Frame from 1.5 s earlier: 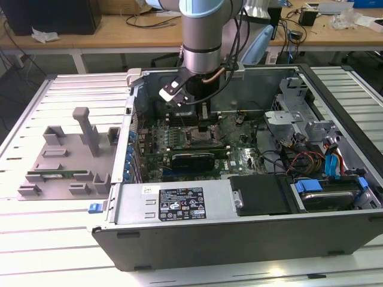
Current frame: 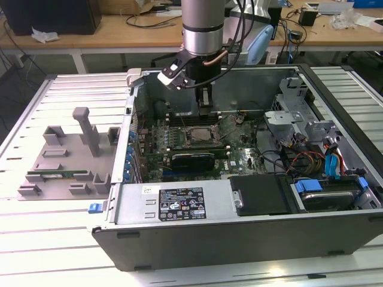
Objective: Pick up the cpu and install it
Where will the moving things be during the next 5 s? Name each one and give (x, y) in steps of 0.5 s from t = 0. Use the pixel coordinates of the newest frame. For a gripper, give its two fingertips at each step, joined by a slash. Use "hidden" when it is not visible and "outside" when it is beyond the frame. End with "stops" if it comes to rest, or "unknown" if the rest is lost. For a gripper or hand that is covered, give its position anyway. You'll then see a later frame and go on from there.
gripper: (204, 121)/(204, 120) (203, 121)/(203, 120) (203, 121)/(203, 120) (203, 121)/(203, 120) (203, 120)/(203, 120) (203, 116)/(203, 116) (209, 115)/(209, 115) (225, 115)/(225, 115) (237, 115)/(237, 115) (243, 117)/(243, 117) (242, 121)/(242, 121)

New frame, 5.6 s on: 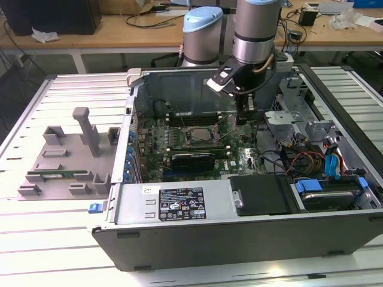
metal CPU socket cover: (226, 127) (223, 126) (220, 126) (216, 125) (210, 128) (202, 134) stops
gripper: (241, 125)/(241, 125) (237, 125)/(237, 125) (230, 125)/(230, 125) (224, 126)/(224, 125) (222, 126)/(222, 126) (222, 126)/(222, 126) (217, 126)/(217, 126) (213, 127)/(213, 126) (207, 127)/(207, 127) (204, 129)/(204, 129) (203, 130)/(203, 130)

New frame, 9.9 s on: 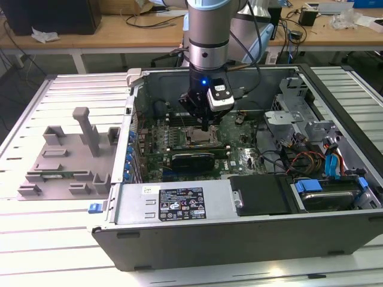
gripper: (206, 130)/(206, 130) (206, 130)/(206, 130) (205, 130)/(205, 130) (202, 131)/(202, 131) (201, 132)/(201, 132) (200, 133)/(200, 133) (196, 134)/(196, 134) (194, 136)/(194, 136) stops

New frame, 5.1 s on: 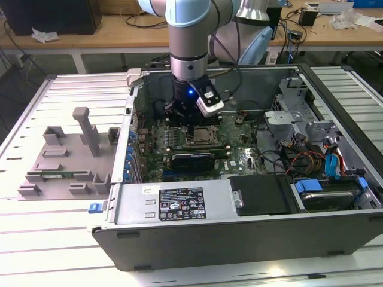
gripper: (191, 135)/(191, 135) (192, 135)/(192, 135) (193, 135)/(192, 135) (193, 130)/(193, 130) (193, 126)/(193, 126) (195, 126)/(195, 126) (196, 125)/(196, 125) (197, 121)/(196, 121) (198, 121)/(198, 121) (201, 121)/(201, 121) (201, 121)/(201, 121)

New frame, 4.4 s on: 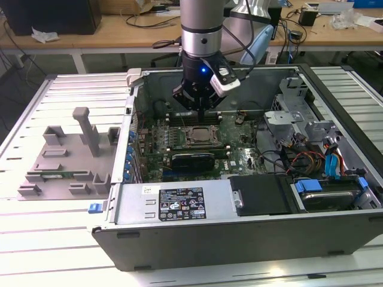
gripper: (201, 121)/(201, 121) (201, 121)/(201, 121) (201, 121)/(201, 121) (200, 121)/(200, 121) (193, 122)/(193, 122) (190, 122)/(190, 122) (188, 122)/(188, 122) (183, 122)/(182, 122) (180, 122)/(179, 122) (175, 120)/(174, 120) (173, 117)/(173, 117)

